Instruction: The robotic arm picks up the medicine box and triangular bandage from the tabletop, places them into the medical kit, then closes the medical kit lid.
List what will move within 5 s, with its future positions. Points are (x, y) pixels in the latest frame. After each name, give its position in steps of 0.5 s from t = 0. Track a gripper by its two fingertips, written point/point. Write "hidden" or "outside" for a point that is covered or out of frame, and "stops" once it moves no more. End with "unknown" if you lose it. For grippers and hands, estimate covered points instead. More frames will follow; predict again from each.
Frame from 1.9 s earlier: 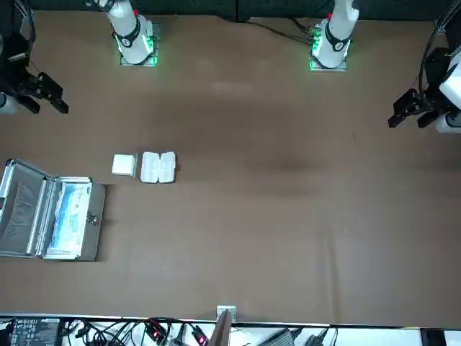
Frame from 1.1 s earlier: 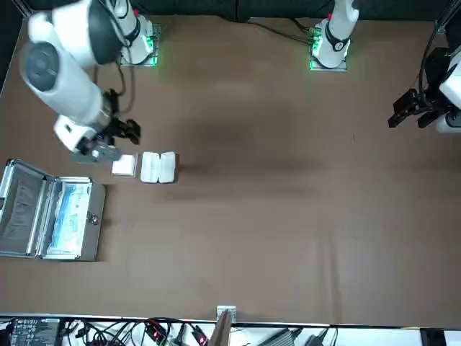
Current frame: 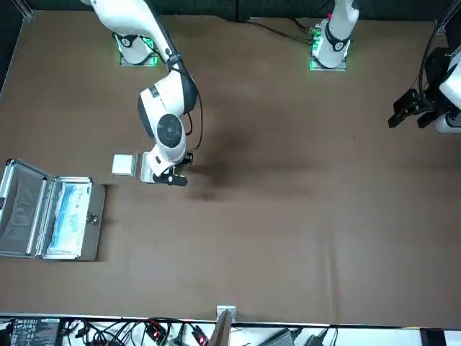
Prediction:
white plastic medicine box: (158, 167) (158, 167) (158, 167) (158, 166) (154, 164) (133, 171) (92, 178) (50, 183) (38, 187) (37, 193) (35, 195)
left gripper: (164, 164)/(183, 164) (164, 167)/(180, 167) (166, 167)/(175, 167) (166, 166)/(174, 167) (160, 164)/(168, 167) (138, 167)/(144, 172) (98, 173)/(103, 178) (57, 177)/(60, 182) (47, 176)/(48, 181) (45, 180)/(47, 185) (45, 183)/(46, 188)

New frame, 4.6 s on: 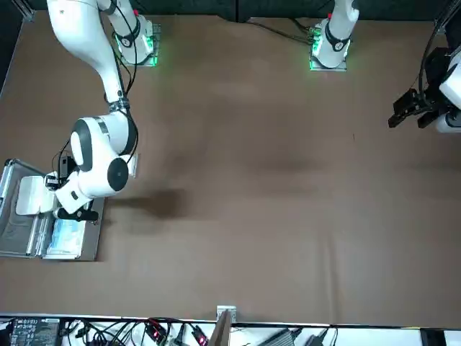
white plastic medicine box: (37, 195) (34, 195) (40, 195) (47, 196) (55, 197) (54, 197) (58, 197) (60, 198) stops
left gripper: (45, 181)/(47, 186) (45, 183)/(46, 188) (46, 185)/(46, 190) (47, 187)/(47, 192) (48, 188)/(48, 193) (47, 188)/(46, 193) (48, 187)/(47, 195) (53, 187)/(52, 199) (59, 188)/(59, 204) (63, 188)/(63, 207) (70, 186)/(74, 201)

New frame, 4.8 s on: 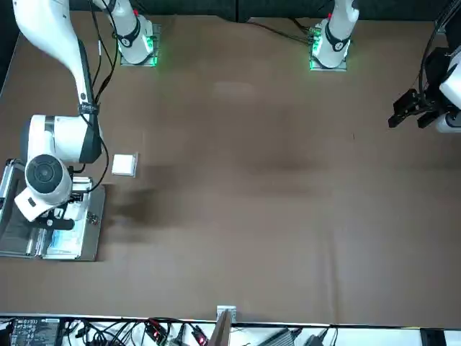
white triangular bandage packet: (125, 165) (125, 165) (125, 165) (125, 165) (125, 165) (125, 165) (125, 165) (125, 165) (125, 165) (119, 172) (107, 185)
left gripper: (63, 187)/(63, 207) (82, 185)/(95, 190) (112, 178)/(131, 183) (121, 173)/(141, 177) (121, 171)/(140, 175) (120, 170)/(139, 173) (120, 170)/(139, 173) (121, 170)/(137, 173) (121, 171)/(133, 172) (117, 175)/(127, 177) (107, 184)/(116, 187)

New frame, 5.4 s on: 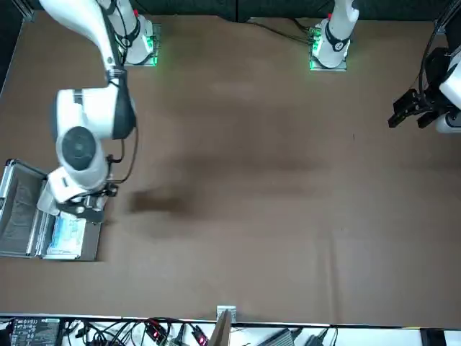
white triangular bandage packet: (97, 197) (59, 213) (49, 227) (42, 228) (47, 228) (42, 227) (42, 227) (45, 230) (52, 232) (59, 233) (62, 233)
left gripper: (99, 191)/(107, 195) (54, 211)/(63, 208) (37, 224)/(44, 217) (37, 226)/(45, 220) (35, 225)/(43, 219) (31, 224)/(39, 219) (33, 226)/(41, 220) (38, 232)/(46, 226) (47, 237)/(55, 230) (49, 237)/(58, 228) (28, 228)/(44, 219)

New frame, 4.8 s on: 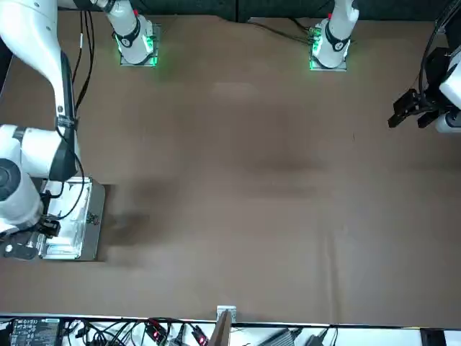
silver medical kit with hinged lid: (50, 213) (50, 213) (50, 213) (50, 213) (59, 214) (66, 215) stops
left gripper: (49, 237)/(58, 226) (7, 220)/(29, 211) outside outside outside (24, 205)/(31, 202) (33, 203)/(40, 199) (41, 188)/(59, 184) (45, 161)/(74, 157) (43, 132)/(73, 129) (39, 110)/(69, 108)

